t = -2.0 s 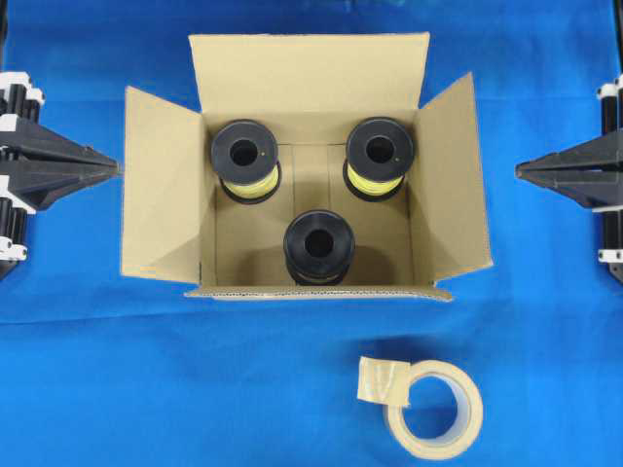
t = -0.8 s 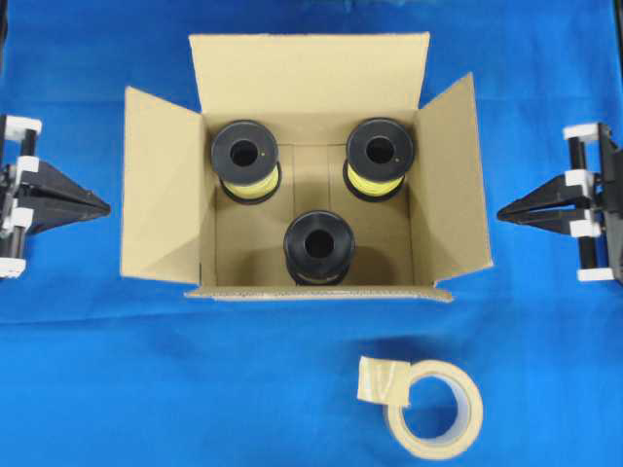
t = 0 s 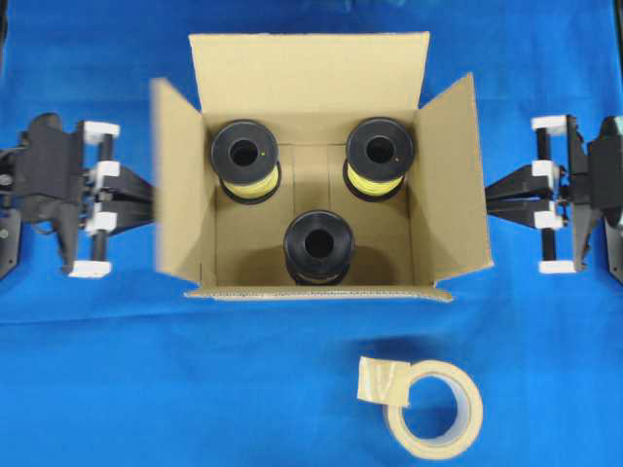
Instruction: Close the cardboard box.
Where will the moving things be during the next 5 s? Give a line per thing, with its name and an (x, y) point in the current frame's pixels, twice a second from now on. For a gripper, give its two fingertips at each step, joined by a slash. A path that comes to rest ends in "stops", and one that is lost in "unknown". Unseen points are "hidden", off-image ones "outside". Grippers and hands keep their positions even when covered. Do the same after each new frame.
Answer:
robot's left gripper: (180, 209)/(180, 214) (238, 201)/(237, 205) (258, 201)/(258, 205) (268, 190)/(268, 195) (336, 118)/(336, 122) (349, 103)/(350, 107) (348, 114)/(349, 118) (346, 115)/(346, 119) (340, 120)/(340, 124) stops
robot's right gripper: (466, 209)/(466, 201) (404, 207)/(404, 198) (364, 210)/(364, 202) (366, 211)/(366, 204) (365, 212)/(365, 204) (364, 213)/(365, 205) (362, 212)/(362, 204) (397, 218)/(397, 209) (464, 362)/(459, 352) (447, 362)/(443, 353) (419, 253)/(418, 244)

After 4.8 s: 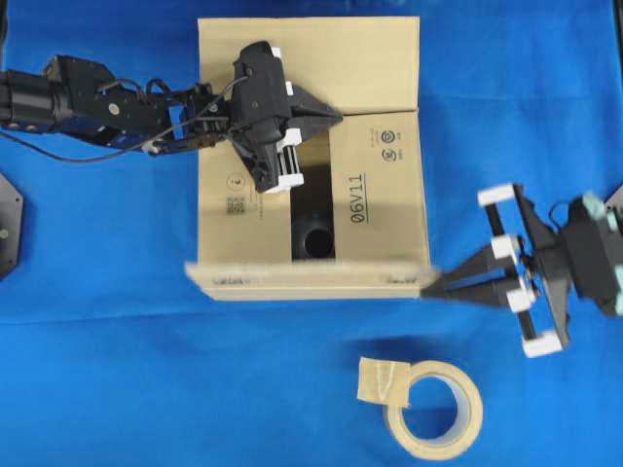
cardboard box: (313, 159) (313, 159) (313, 160) (313, 161) (313, 161) (313, 161) (314, 176) (314, 191) (314, 204) stops
robot's left gripper: (340, 121)/(341, 125) (340, 123)/(341, 127) (341, 124)/(341, 129) (340, 111)/(341, 116) (330, 36)/(331, 41) outside (297, 10)/(298, 14) (293, 54)/(294, 58) (271, 153)/(271, 157) (260, 187)/(261, 191) (261, 189)/(262, 193)
robot's right gripper: (430, 301)/(428, 292) (404, 226)/(404, 218) (393, 232)/(393, 225) (393, 232)/(393, 224) (392, 232)/(392, 224) (385, 232)/(385, 225) (385, 232)/(385, 224) (385, 232)/(385, 224) (385, 232)/(385, 224) (384, 228)/(384, 221) (384, 202)/(384, 194)

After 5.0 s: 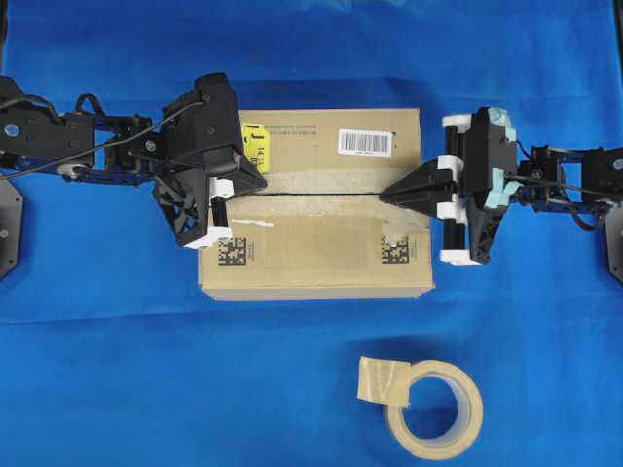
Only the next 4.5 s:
robot's left gripper: (261, 188)/(262, 192) (260, 190)/(261, 195) (237, 187)/(237, 191) (223, 200)/(223, 204) (228, 191)/(228, 195) (228, 192)/(228, 196) (228, 199)/(228, 203) stops

